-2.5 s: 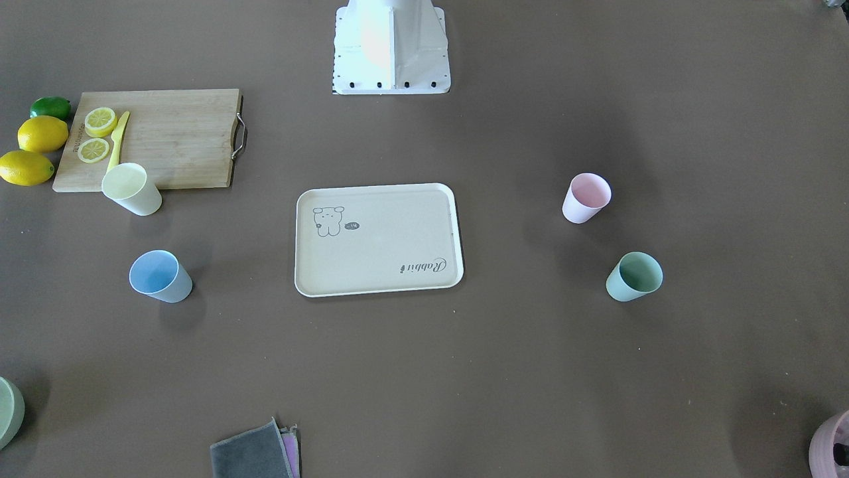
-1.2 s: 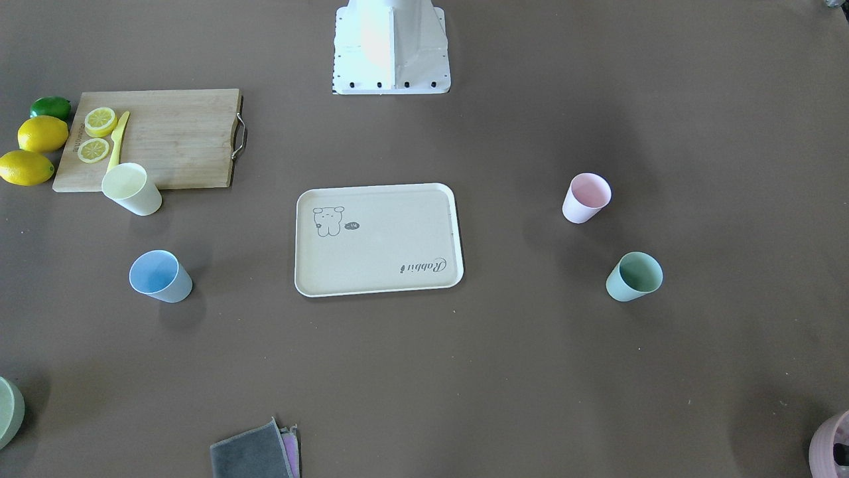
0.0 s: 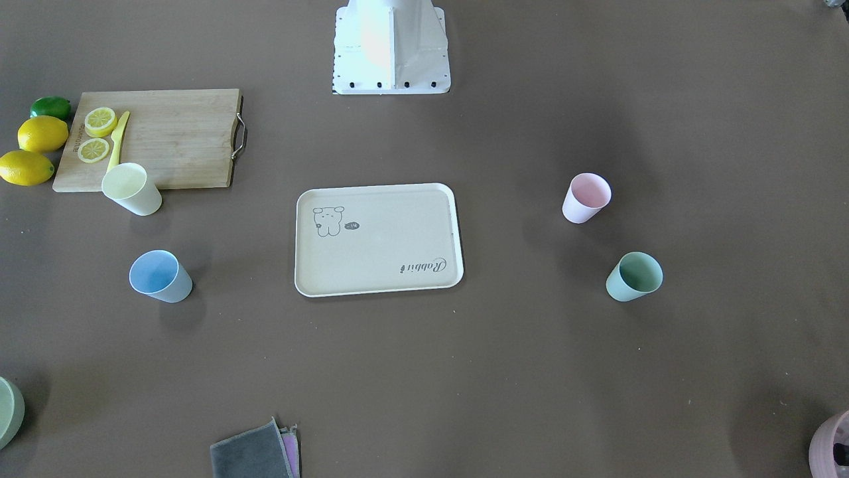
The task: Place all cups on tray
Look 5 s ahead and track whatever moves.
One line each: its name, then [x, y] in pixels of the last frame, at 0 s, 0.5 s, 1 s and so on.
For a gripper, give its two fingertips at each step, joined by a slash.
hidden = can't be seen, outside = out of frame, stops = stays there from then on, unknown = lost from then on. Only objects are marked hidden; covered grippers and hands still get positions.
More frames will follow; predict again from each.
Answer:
pale yellow cup: [133, 190] [133, 190] [133, 190] [133, 190] [133, 190] [133, 190] [133, 190] [133, 190] [133, 190] [137, 188] [153, 183]
robot's left gripper: outside outside outside outside outside outside outside/[844, 203] [771, 184]/[731, 184] [723, 178]/[684, 179] [707, 179]/[668, 179] [662, 184]/[624, 185]
robot's right gripper: outside outside outside outside outside [13, 193]/outside [106, 197]/[59, 204] [120, 185]/[75, 193] [125, 185]/[84, 191] [128, 191]/[117, 193] [141, 190]/[139, 191]

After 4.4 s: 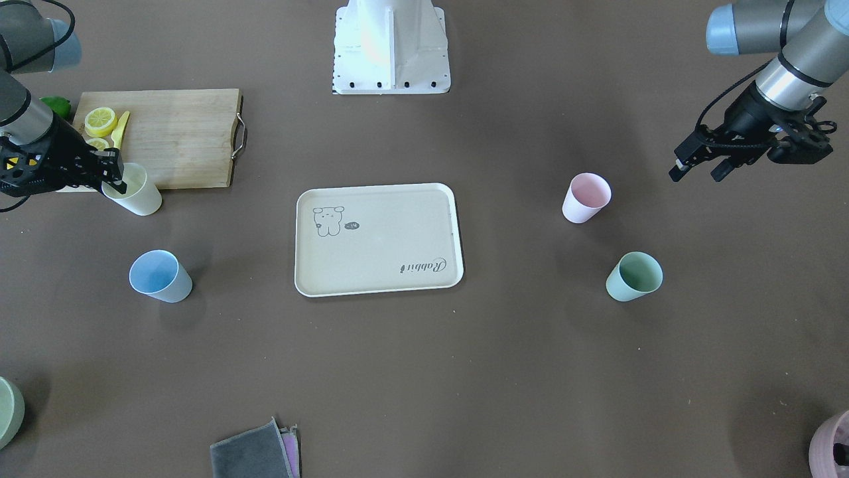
pale yellow cup: [133, 190] [149, 184] [167, 179] [213, 176] [259, 176] [306, 188] [327, 198] [327, 204] stops
pink cup: [586, 198] [586, 198] [586, 198] [578, 196] [564, 193] [520, 189] [478, 182] [436, 173] [423, 177] [426, 189] [430, 200]
robot's left gripper: [712, 179]/[673, 179] [675, 183]/[636, 184] [637, 184]/[601, 185] [603, 196]/[584, 196] [586, 193]/[585, 193] [548, 189]/[547, 190] [493, 180]/[491, 180] [448, 165]/[447, 165] [433, 177]/[432, 177] [441, 188]/[440, 188] [447, 197]/[445, 197]
robot's right gripper: [127, 190]/[108, 193] [139, 191]/[137, 191] [147, 185]/[145, 186] [188, 185]/[187, 185] [242, 179]/[241, 180] [304, 183]/[302, 184] [312, 209]/[311, 209] [315, 210]/[291, 211] [274, 209]/[222, 211] [183, 237]/[125, 241] [145, 261]/[85, 265]

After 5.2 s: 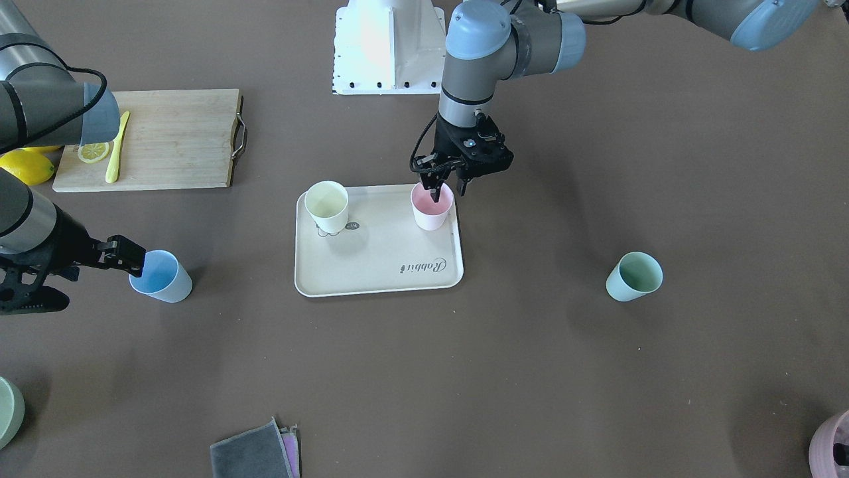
blue cup: [161, 276] [161, 276] [164, 272] [167, 268] [191, 261] [221, 255] [252, 249] [283, 245] [314, 246] [333, 256] [333, 256]
green cup: [634, 276] [634, 276] [634, 276] [634, 276] [634, 276] [634, 277] [633, 277] [631, 278] [618, 282] [599, 265] [534, 254]
robot's left gripper: [457, 194]/[438, 199] [483, 191]/[439, 202] [531, 210]/[482, 219] [628, 248]/[572, 256] [716, 272]/[657, 273] [714, 277]/[664, 278] [676, 283]/[633, 284] [646, 279]/[617, 279] [632, 285]/[630, 285] [615, 267]/[614, 267] [552, 256]/[550, 256]
robot's right gripper: [140, 270]/[81, 274] [151, 272]/[95, 278] [154, 271]/[121, 275] [152, 273]/[150, 273] [173, 267]/[171, 268] [231, 247]/[229, 247] [255, 247]/[252, 247] [266, 248]/[264, 248] [303, 249]/[301, 250] [318, 258]/[316, 259] [320, 269]/[286, 270]

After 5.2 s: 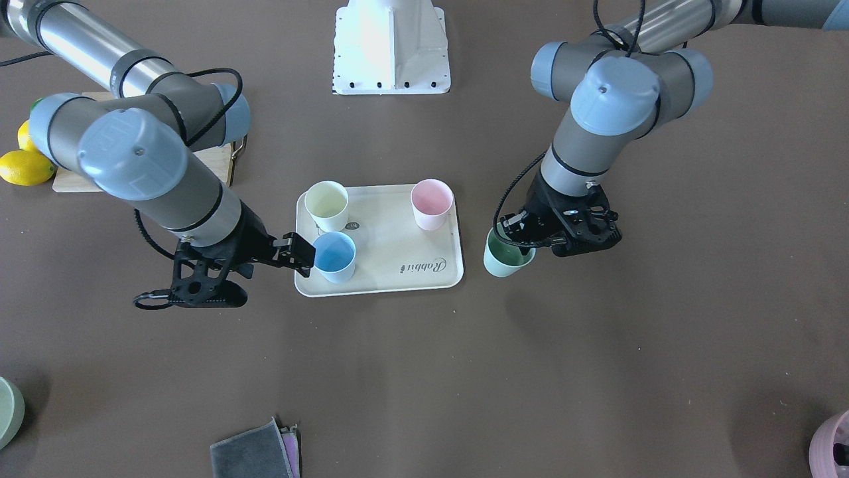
green cup: [509, 250] [484, 249] [458, 248] [433, 247] stops
robot's left gripper: [526, 251]/[524, 251] [461, 248]/[459, 248] [447, 244]/[445, 245] [494, 241]/[455, 248] [645, 235]/[593, 241] [749, 244]/[700, 254] outside/[809, 218] outside outside stops
robot's right gripper: [306, 272]/[256, 274] [224, 283]/[169, 287] [152, 277]/[98, 282] [70, 258]/[16, 269] [23, 268]/outside outside outside outside outside outside outside

